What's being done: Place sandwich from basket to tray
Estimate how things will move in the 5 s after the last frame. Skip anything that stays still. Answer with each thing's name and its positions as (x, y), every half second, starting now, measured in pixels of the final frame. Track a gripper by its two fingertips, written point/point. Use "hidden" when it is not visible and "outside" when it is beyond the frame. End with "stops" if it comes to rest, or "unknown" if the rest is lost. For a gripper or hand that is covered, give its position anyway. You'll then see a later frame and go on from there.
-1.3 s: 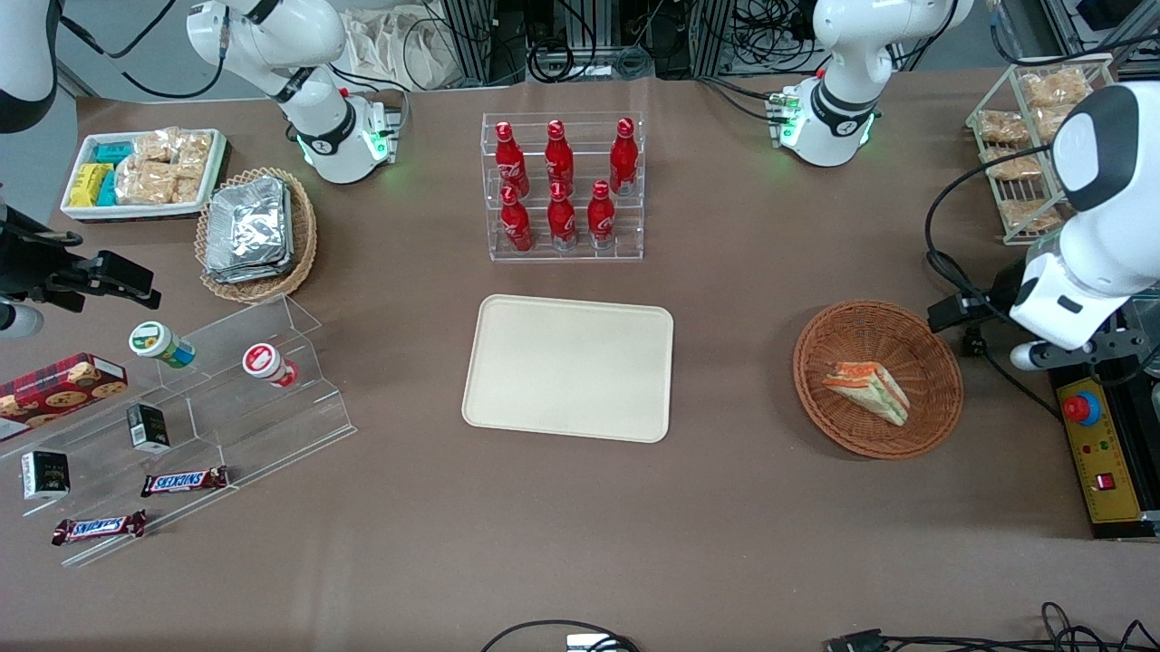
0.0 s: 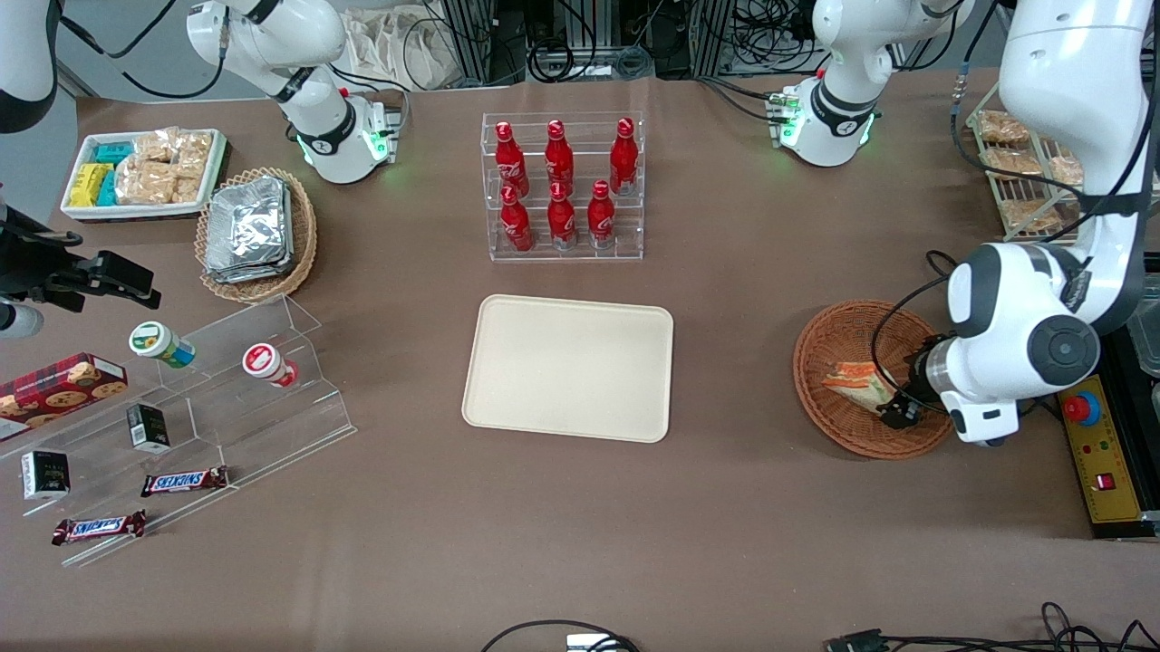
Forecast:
wrapped triangular sandwich: (870, 389) (870, 389) (870, 389) (870, 389) (900, 391) (839, 389) hidden hidden hidden hidden (642, 379)
gripper: (884, 408)/(907, 363) (874, 394)/(895, 348) (867, 396)/(886, 353) (869, 395)/(876, 378) (903, 391)/(909, 384) (853, 380)/(863, 377) (688, 378)/(697, 379) (648, 371)/(656, 372) (635, 368)/(655, 372) (624, 368)/(673, 375) (656, 328)/(710, 332)

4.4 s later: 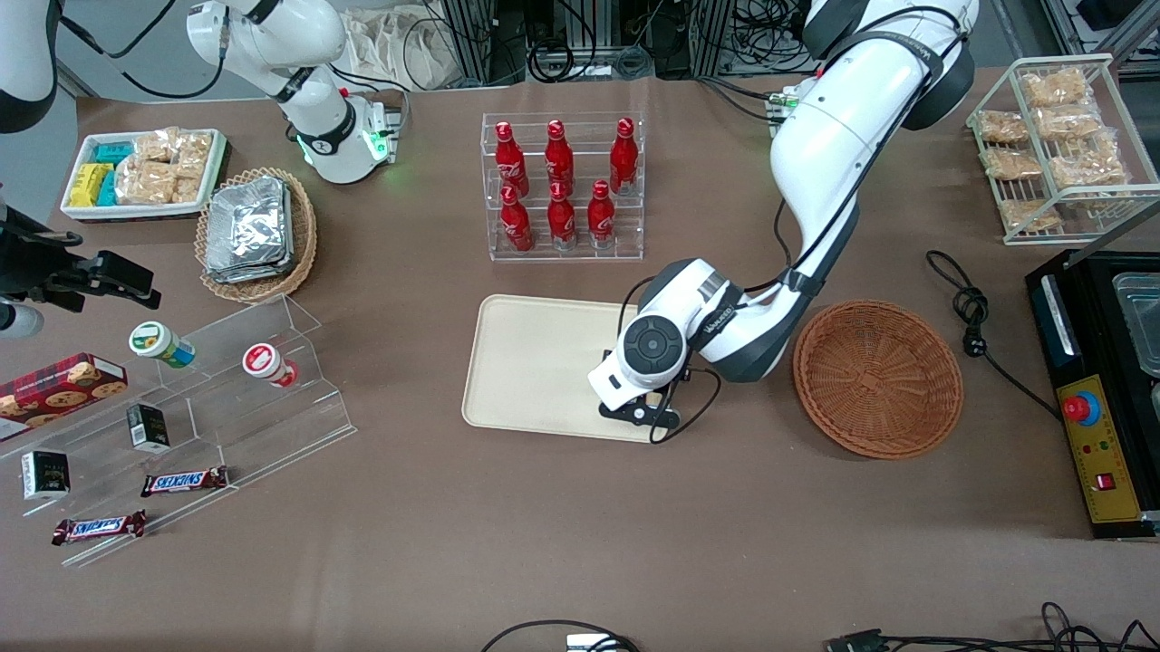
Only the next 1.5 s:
gripper: (623, 369)/(669, 376) (639, 342)/(692, 347) (741, 289)/(800, 292) (907, 299)/(974, 298)

